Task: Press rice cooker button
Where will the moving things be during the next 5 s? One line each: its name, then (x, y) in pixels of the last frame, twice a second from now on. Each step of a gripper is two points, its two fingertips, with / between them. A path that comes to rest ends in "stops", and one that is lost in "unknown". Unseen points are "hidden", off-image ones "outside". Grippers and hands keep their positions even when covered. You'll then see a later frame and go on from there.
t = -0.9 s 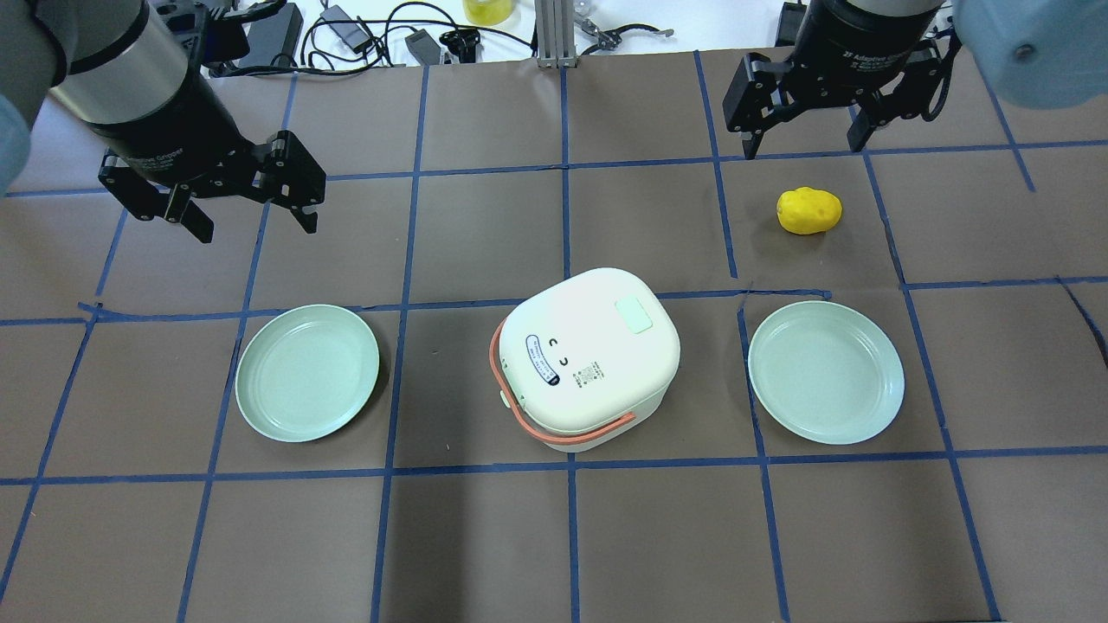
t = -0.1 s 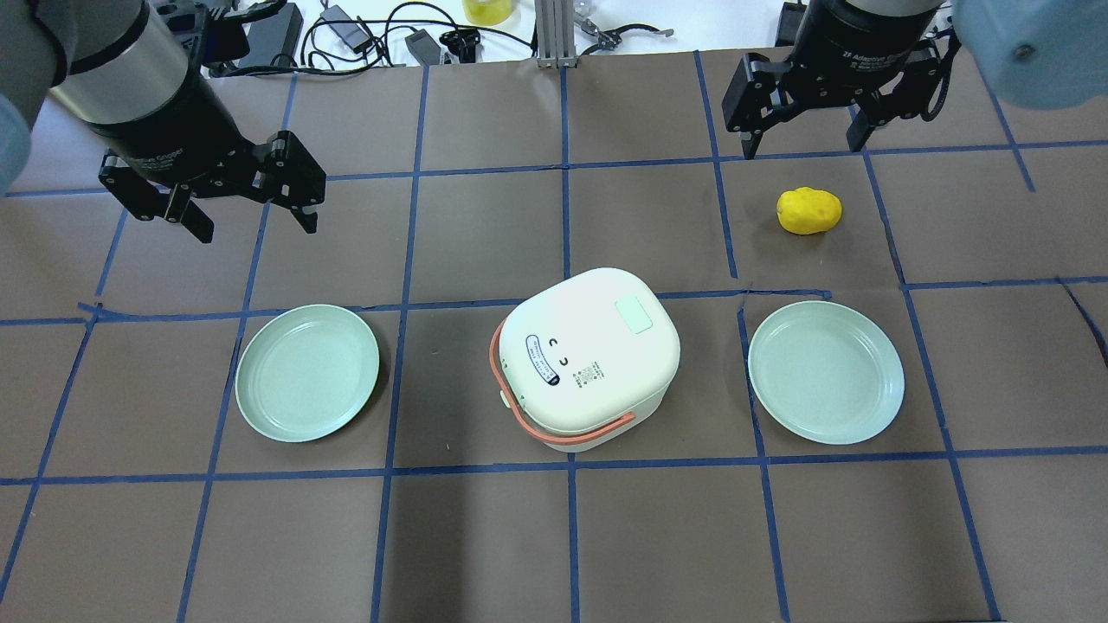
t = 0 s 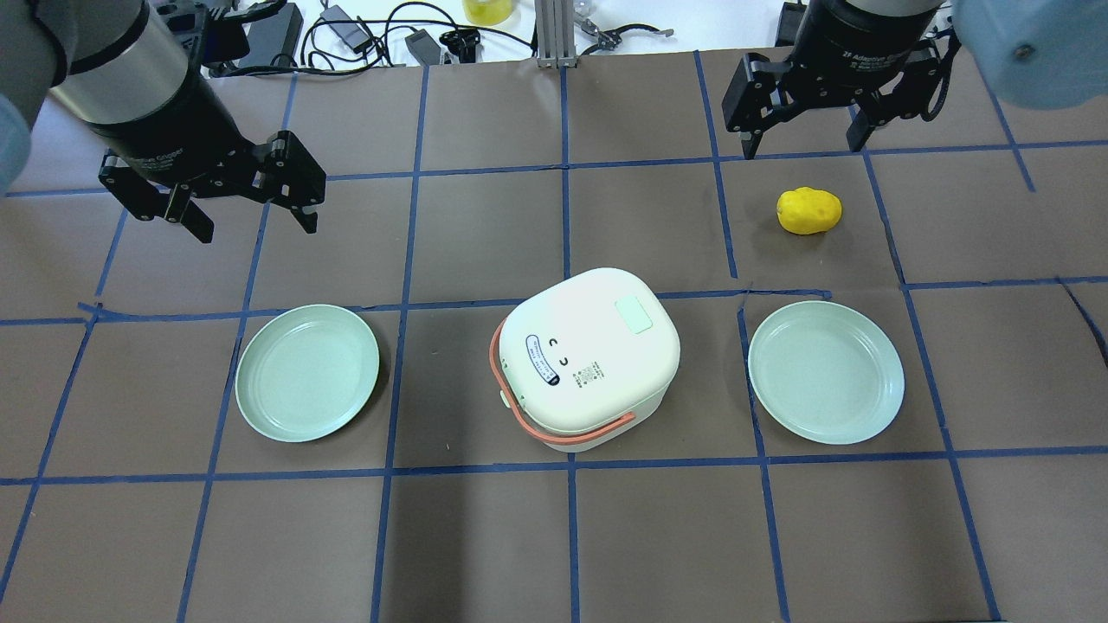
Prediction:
robot's right gripper: (750, 149)/(847, 143) (746, 150)/(843, 144) (740, 161)/(835, 156) (705, 190)/(796, 183) (657, 226)/(714, 224) (659, 269)/(659, 269) (640, 298)/(640, 298) (639, 305)/(639, 305) stops

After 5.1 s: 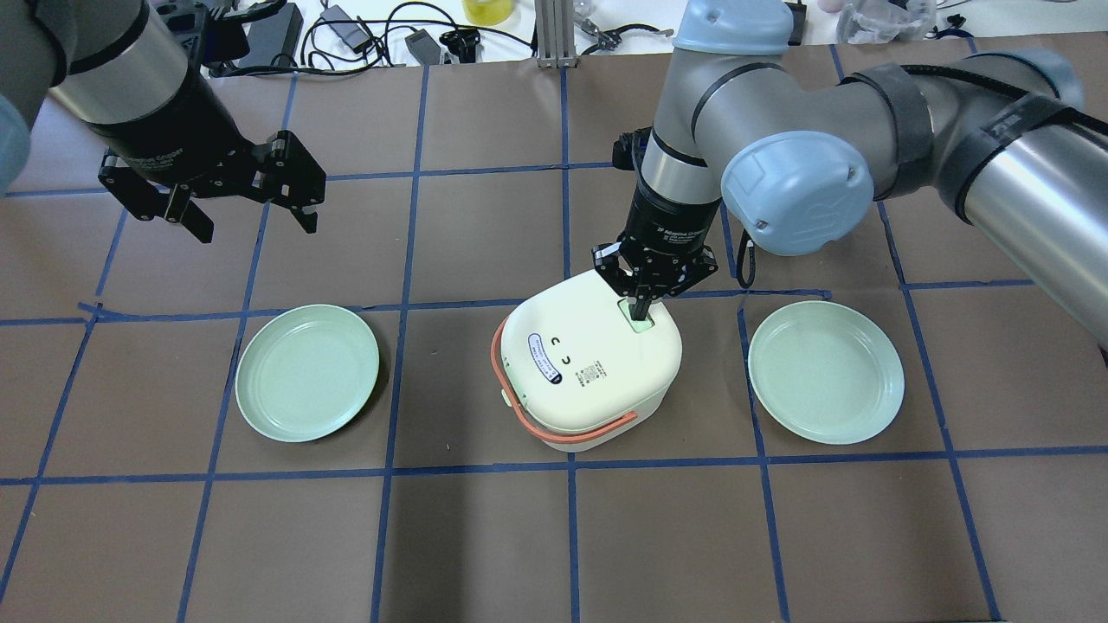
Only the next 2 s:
robot's right gripper: (638, 313)/(638, 313) (637, 280)/(638, 280) (651, 199)/(723, 206) (721, 168)/(809, 167) (754, 161)/(845, 158)

